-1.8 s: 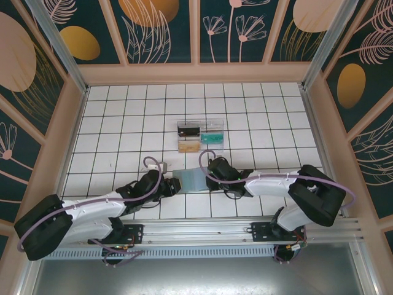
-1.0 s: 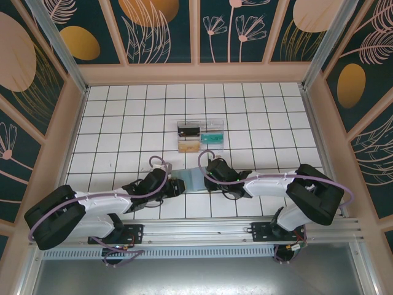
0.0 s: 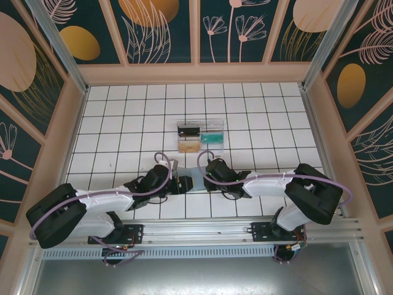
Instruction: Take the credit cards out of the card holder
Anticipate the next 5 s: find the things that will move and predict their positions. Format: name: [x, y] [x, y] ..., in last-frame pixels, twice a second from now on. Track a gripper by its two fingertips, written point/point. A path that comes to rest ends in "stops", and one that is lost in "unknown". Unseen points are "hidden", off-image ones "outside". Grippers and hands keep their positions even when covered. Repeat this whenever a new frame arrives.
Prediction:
robot's left gripper: [182, 183]/[193, 182] [193, 180]/[202, 179] [190, 178]/[198, 177] [180, 178]/[180, 178] [179, 180]/[179, 180] stops
robot's right gripper: [207, 180]/[209, 179] [213, 179]/[216, 179] [213, 177]/[217, 177] [200, 176]/[202, 176] [192, 177]/[195, 177] [191, 180]/[193, 180] [189, 179]/[192, 179] [190, 179]/[192, 179] [191, 179]/[191, 179] [196, 178]/[196, 178] [192, 175]/[192, 175]

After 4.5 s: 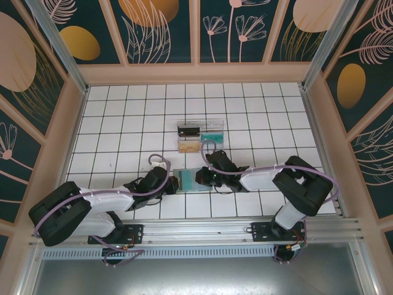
teal credit card: [185, 180] [185, 180] [185, 180] [185, 180] [185, 180] [187, 180] [189, 180] [193, 179] [205, 174] [213, 156] hidden
robot's left gripper: [177, 181]/[177, 181] [176, 182]/[176, 182] [176, 183]/[176, 183] [176, 183]/[176, 183] [176, 183]/[176, 183] [176, 183]/[176, 183] [176, 183]/[176, 183] [176, 183]/[176, 183] [176, 183]/[176, 183] [172, 175]/[177, 175] [154, 174]/[168, 171]
robot's right gripper: [196, 178]/[196, 178] [191, 175]/[192, 175] [191, 178]/[192, 178] [190, 178]/[192, 178] [189, 178]/[191, 178] [194, 178]/[194, 178] [194, 177]/[196, 178] [196, 177]/[196, 177] [210, 172]/[210, 172] [216, 156]/[217, 156] [213, 140]/[213, 140]

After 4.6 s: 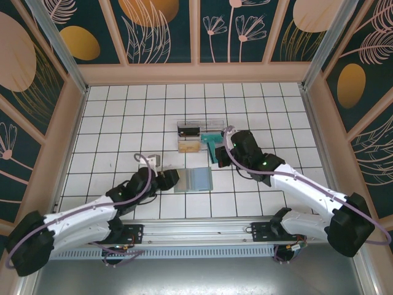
teal credit card: [214, 152] hidden hidden hidden hidden hidden [210, 138] hidden hidden hidden [211, 138]
robot's left gripper: [168, 173]/[177, 172] [152, 174]/[167, 171] [151, 176]/[165, 173] [150, 177]/[164, 173] [149, 177]/[164, 173] [149, 177]/[164, 173] [149, 177]/[163, 173] [149, 177]/[163, 173] [149, 177]/[163, 173] [149, 177]/[163, 173] [154, 184]/[167, 181]
robot's right gripper: [217, 151]/[217, 150] [212, 141]/[212, 141] [213, 139]/[213, 139] [209, 137]/[209, 136] [210, 134]/[210, 134] [211, 142]/[211, 142] [211, 138]/[211, 138] [213, 137]/[213, 137] [212, 140]/[213, 135] [212, 132]/[214, 126] [206, 144]/[208, 142]

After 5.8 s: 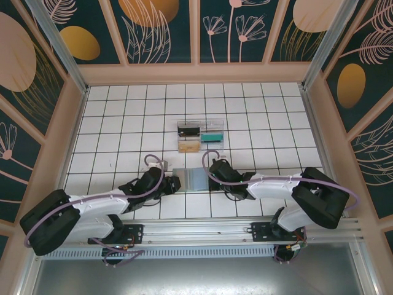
robot's left gripper: [175, 182]/[180, 181] [177, 182]/[181, 181] [176, 182]/[180, 181] [179, 182]/[184, 181] [184, 183]/[189, 182] [194, 180]/[198, 179] [197, 176]/[202, 175] [197, 171]/[202, 171] [177, 177]/[183, 176] [175, 178]/[180, 178] [173, 179]/[179, 178]

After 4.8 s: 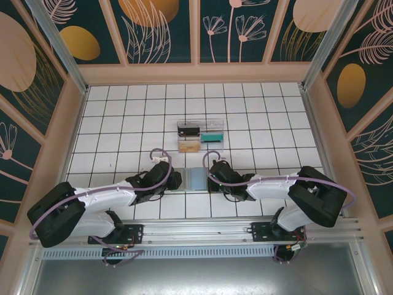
robot's left gripper: [174, 177]/[179, 177] [174, 180]/[180, 179] [175, 180]/[181, 179] [173, 184]/[179, 183] [174, 184]/[180, 183] [177, 183]/[184, 183] [176, 182]/[190, 181] [176, 181]/[192, 180] [177, 181]/[193, 181] [172, 179]/[189, 178] [172, 178]/[179, 177]
robot's right gripper: [210, 180]/[211, 180] [210, 180]/[211, 180] [210, 180]/[210, 180] [209, 180]/[210, 180] [209, 180]/[210, 180] [209, 180]/[210, 180] [209, 180]/[210, 180] [209, 180]/[209, 180] [208, 180]/[209, 180] [208, 179]/[210, 179] [192, 169]/[194, 169]

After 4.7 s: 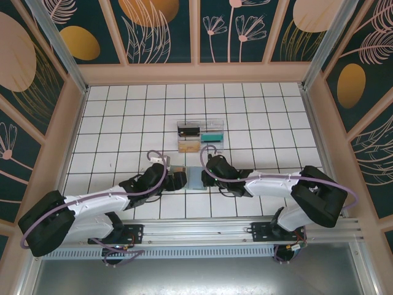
robot's left gripper: [170, 177]/[184, 176] [174, 177]/[178, 177] [172, 181]/[175, 181] [173, 181]/[176, 181] [173, 181]/[177, 180] [172, 179]/[176, 179] [172, 180]/[175, 179] [175, 180]/[179, 180] [177, 176]/[181, 176] [177, 179]/[180, 179] [179, 179]/[182, 179]
robot's right gripper: [204, 175]/[206, 174] [188, 173]/[189, 173] [185, 175]/[187, 176] [188, 177]/[190, 177] [186, 177]/[188, 178] [188, 177]/[190, 177] [190, 176]/[192, 177] [190, 176]/[192, 177] [194, 173]/[196, 174] [198, 177]/[200, 177] [197, 176]/[199, 177]

